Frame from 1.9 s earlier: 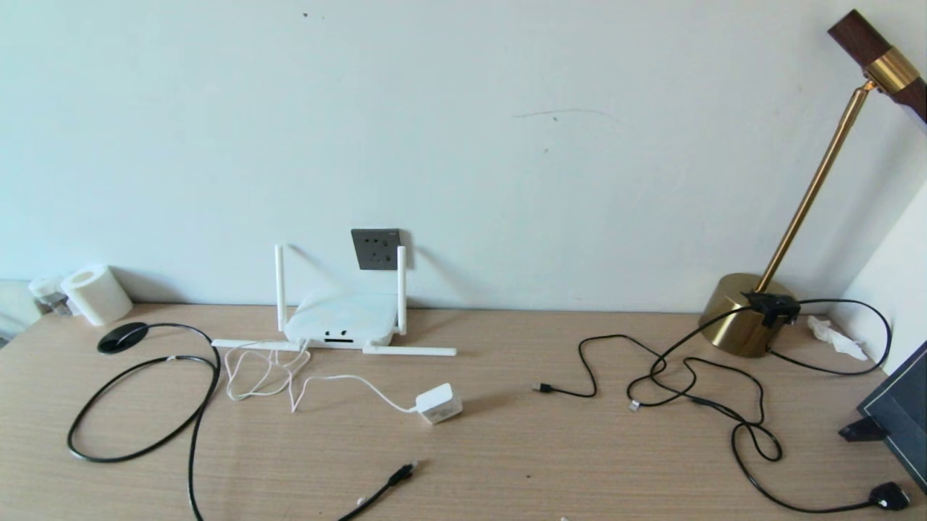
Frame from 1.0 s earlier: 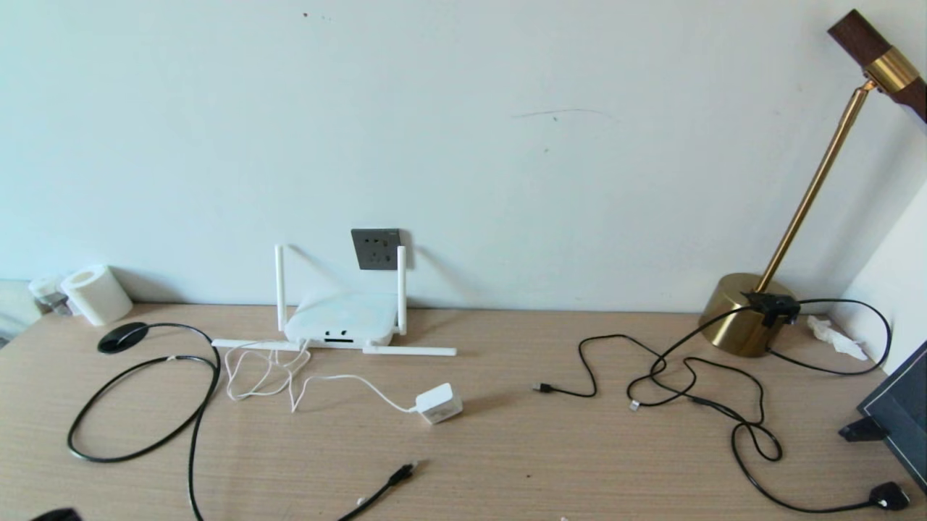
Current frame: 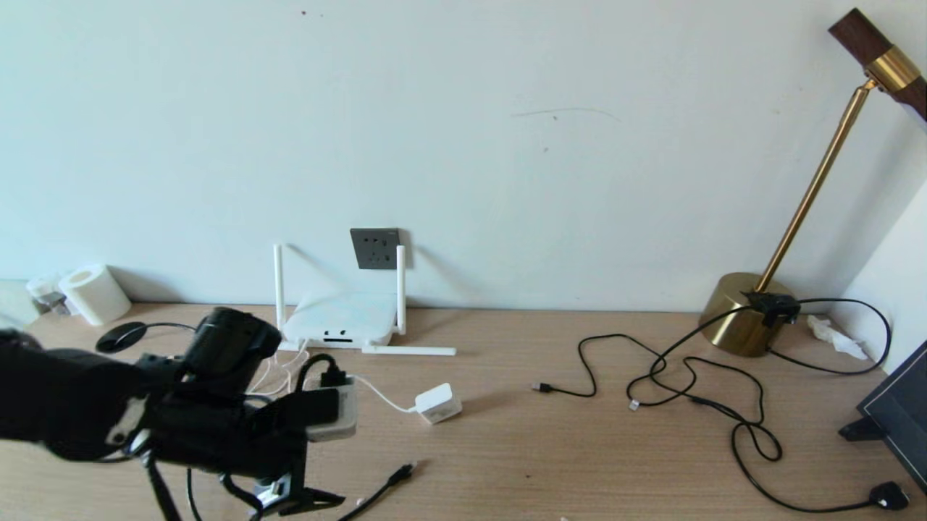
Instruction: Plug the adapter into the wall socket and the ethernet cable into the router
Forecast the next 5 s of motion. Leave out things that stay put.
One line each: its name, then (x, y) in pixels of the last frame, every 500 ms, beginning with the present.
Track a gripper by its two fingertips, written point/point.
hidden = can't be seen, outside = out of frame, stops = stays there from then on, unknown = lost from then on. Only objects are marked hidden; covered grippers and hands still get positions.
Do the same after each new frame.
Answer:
robot's left gripper: (333, 422)/(332, 491) (355, 404)/(348, 477) (372, 375)/(370, 444) (375, 353)/(374, 422) (400, 341)/(399, 406) (419, 346)/(419, 407) (425, 358)/(431, 417) (433, 362)/(440, 424) (440, 362)/(449, 420) (442, 378)/(446, 404) (436, 388)/(439, 404)

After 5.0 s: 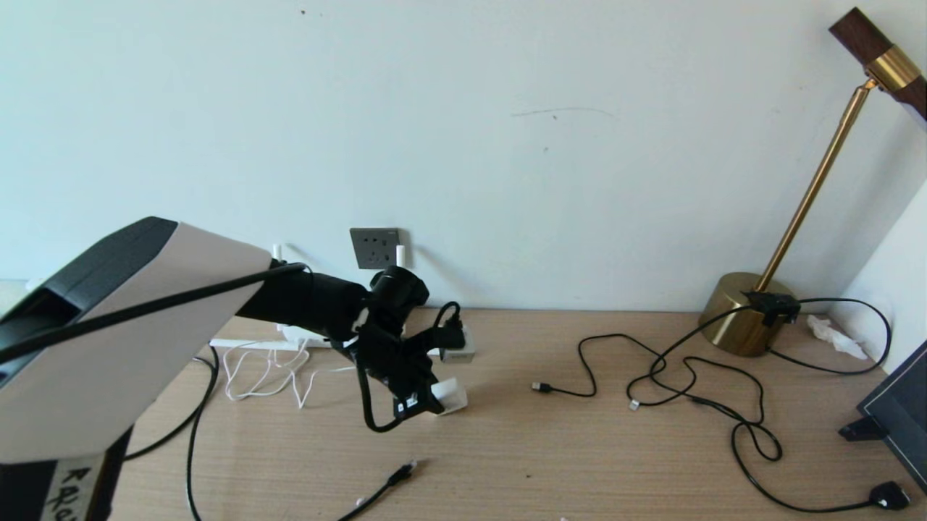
white power adapter: (445, 398) (396, 371) (297, 318) (243, 320) (322, 305) (339, 282) (355, 262) (358, 258) stops
robot's left gripper: (436, 388)/(439, 404) (396, 372)/(399, 386) (292, 325)/(298, 329) (238, 335)/(244, 330) (312, 310)/(325, 310) (339, 259)/(354, 260) (349, 261)/(363, 262) (355, 259)/(370, 260) stops

